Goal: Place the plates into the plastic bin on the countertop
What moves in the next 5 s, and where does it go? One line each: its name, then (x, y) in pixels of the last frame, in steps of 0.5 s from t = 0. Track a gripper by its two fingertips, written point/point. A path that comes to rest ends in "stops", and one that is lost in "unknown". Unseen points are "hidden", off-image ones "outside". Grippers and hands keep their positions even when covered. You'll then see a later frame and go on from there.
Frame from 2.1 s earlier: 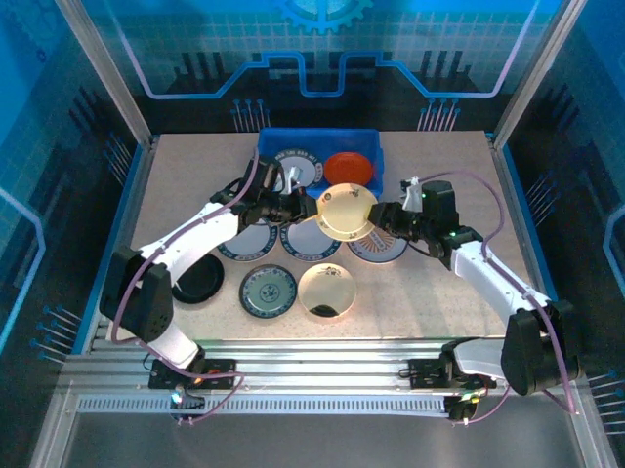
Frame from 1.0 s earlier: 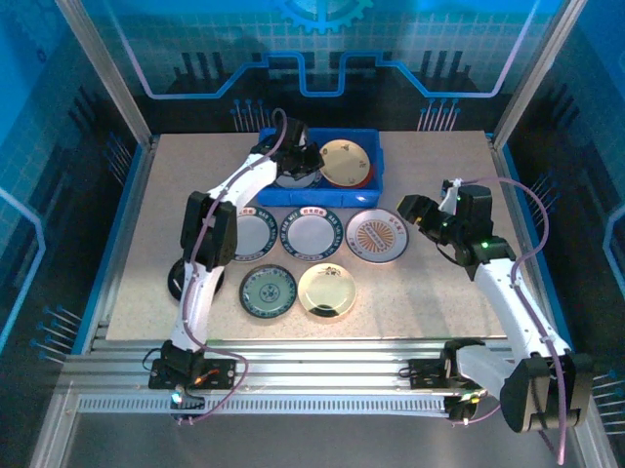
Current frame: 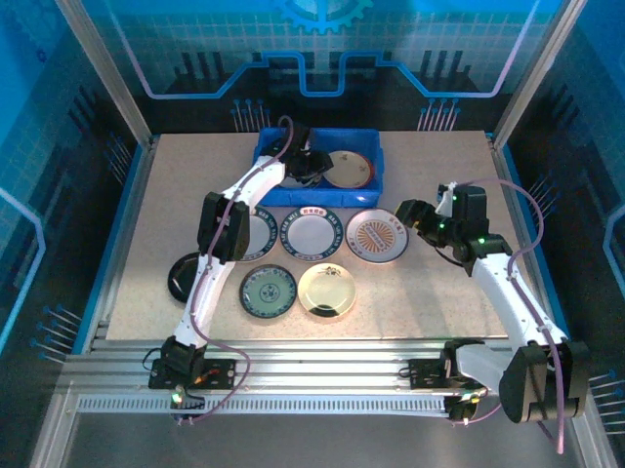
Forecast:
white plate with orange sunburst: (377, 236) (377, 236) (377, 236) (377, 236) (377, 236) (377, 236) (377, 236) (378, 235) (375, 234) (358, 227) (341, 220)
robot's left gripper: (316, 175)/(328, 167) (314, 173)/(328, 165) (321, 151)/(340, 147) (317, 237)/(332, 235) (325, 242)/(339, 239) (328, 243)/(341, 239) (328, 246)/(342, 242) (329, 247)/(342, 243) (323, 240)/(337, 235) (321, 231)/(332, 225) (319, 222)/(319, 221)
robot's right gripper: (398, 211)/(413, 222) (400, 229)/(415, 240) (403, 236)/(417, 246) (404, 246)/(414, 254) (402, 251)/(409, 257) (398, 251)/(404, 257) (396, 251)/(400, 256) (396, 248)/(396, 248) (404, 247)/(404, 247) (381, 237)/(381, 238) (369, 226)/(370, 227)

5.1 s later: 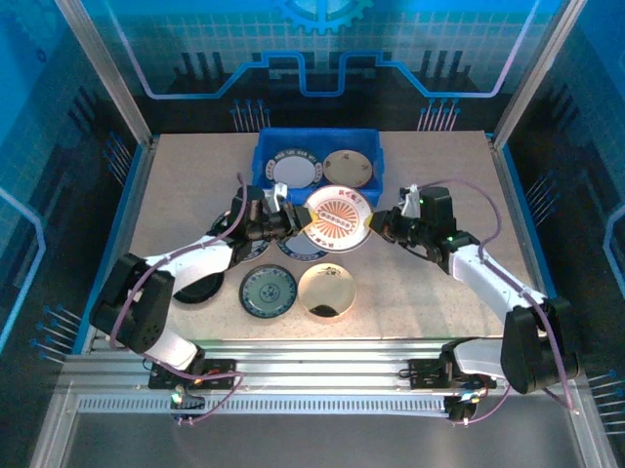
white plate with orange sunburst: (338, 218) (330, 165) (309, 138) (295, 161) (292, 166) stops
robot's left gripper: (316, 219)/(316, 218) (264, 208)/(282, 194) (246, 206)/(266, 192) (247, 217)/(267, 202) (247, 226)/(268, 211) (248, 227)/(268, 212) (249, 227)/(269, 211) (248, 231)/(269, 215) (217, 249)/(241, 230) (196, 258)/(212, 232) (198, 255)/(213, 229)
robot's right gripper: (367, 222)/(367, 223) (360, 169)/(360, 170) (334, 141)/(335, 141) (320, 162)/(320, 163) (314, 168)/(315, 168) (310, 171)/(317, 176) (312, 173)/(322, 178) (318, 166)/(330, 171) (281, 215)/(289, 215) (233, 259)/(243, 259) (223, 268)/(232, 269)

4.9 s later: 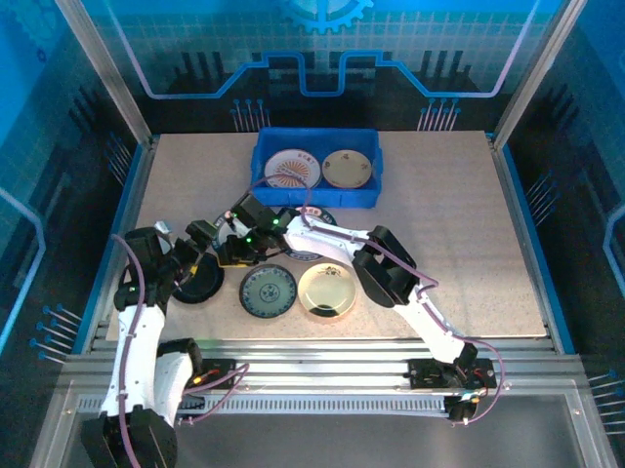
black plate: (196, 278) (196, 278) (196, 278) (195, 279) (204, 274) (250, 253) (296, 231) (310, 221) (310, 222) (313, 215) (325, 186)
robot's left gripper: (199, 255)/(213, 230) (198, 256)/(212, 230) (198, 257)/(213, 232) (199, 260)/(214, 234) (199, 261)/(215, 235) (197, 227)/(216, 206) (248, 220)/(275, 210) (274, 222)/(290, 217) (285, 219)/(285, 219) (287, 209)/(288, 209) (301, 181)/(301, 181)
robot's right gripper: (222, 266)/(231, 266) (221, 271)/(230, 271) (221, 274)/(229, 275) (218, 275)/(225, 276) (220, 278)/(221, 278) (244, 271)/(245, 271) (323, 238)/(324, 238) (334, 233)/(335, 233) (335, 233)/(336, 234) (353, 231)/(366, 244) (389, 237)/(400, 252)

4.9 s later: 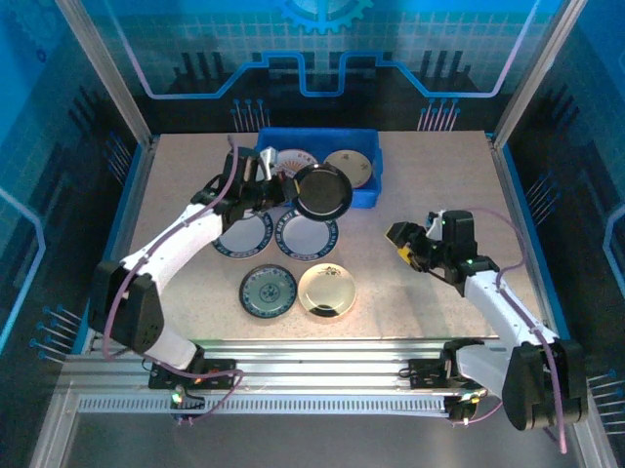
black plate: (321, 192) (340, 162) (342, 161) (345, 161) (346, 163) stops
robot's left gripper: (296, 189)/(297, 189) (314, 160)/(315, 160) (324, 147)/(324, 146) (325, 154)/(325, 154) (321, 165)/(330, 158) (315, 164)/(330, 156) (309, 149)/(328, 141) (286, 165)/(309, 158) (261, 230)/(282, 226) (275, 271)/(294, 267) (276, 275)/(295, 271)
robot's right gripper: (387, 233)/(398, 248) (396, 245)/(405, 261) (395, 246)/(404, 262) (396, 245)/(405, 261) (397, 245)/(406, 261) (393, 246)/(403, 262) (381, 238)/(396, 249) (349, 239)/(369, 240) (351, 269)/(368, 269) (351, 278)/(361, 279) (348, 290)/(358, 292)

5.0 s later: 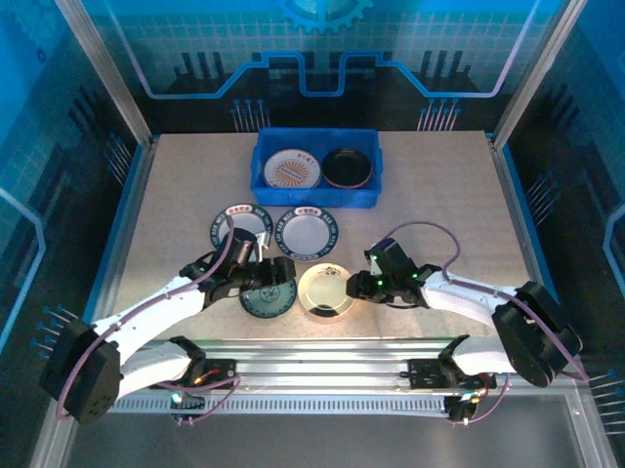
cream plate with dark patch: (327, 291) (326, 291) (325, 291) (331, 287) (336, 282) (326, 276) (322, 272) (326, 258) (324, 210) (320, 160) (323, 135)
robot's left gripper: (276, 275)/(295, 271) (278, 274)/(297, 270) (279, 277)/(298, 273) (282, 272)/(300, 268) (291, 268)/(307, 264) (306, 266)/(307, 266) (299, 264)/(299, 264) (302, 249)/(302, 249) (300, 203)/(300, 203) (293, 162)/(294, 162) (303, 127)/(303, 127)
robot's right gripper: (348, 290)/(358, 292) (347, 295)/(354, 297) (349, 295)/(352, 296) (353, 295)/(354, 296) (362, 287)/(362, 287) (352, 282)/(353, 282) (346, 275)/(348, 277) (366, 271)/(376, 276) (381, 287)/(391, 294) (374, 282)/(385, 289) (370, 273)/(381, 280)

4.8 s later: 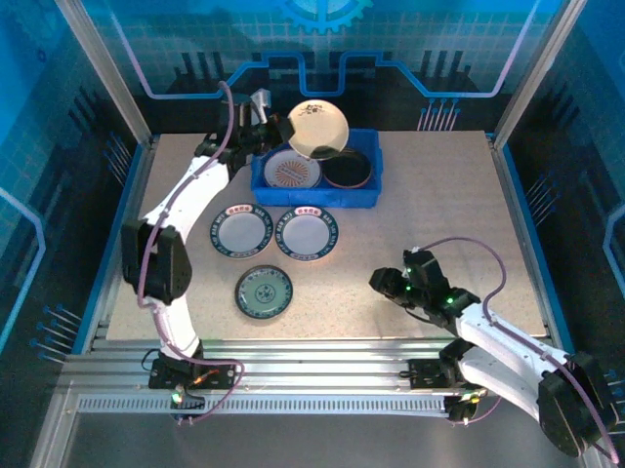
cream plate with dark patch: (317, 130) (331, 143) (346, 152) (345, 159) (343, 166) stops
robot's left gripper: (292, 129)/(293, 128) (309, 144)/(309, 144) (324, 152)/(325, 152) (325, 160)/(326, 160) (321, 165)/(327, 161) (310, 166)/(335, 156) (311, 128)/(342, 122) (315, 165)/(348, 175) (273, 224)/(305, 230) (269, 259)/(298, 259) (269, 261)/(297, 259)
robot's right gripper: (372, 279)/(383, 286) (365, 265)/(377, 272) (364, 265)/(376, 271) (365, 265)/(376, 271) (363, 266)/(375, 272) (364, 266)/(376, 272) (360, 264)/(377, 270) (346, 269)/(372, 265) (338, 270)/(367, 263) (348, 256)/(360, 259) (334, 249)/(341, 252)

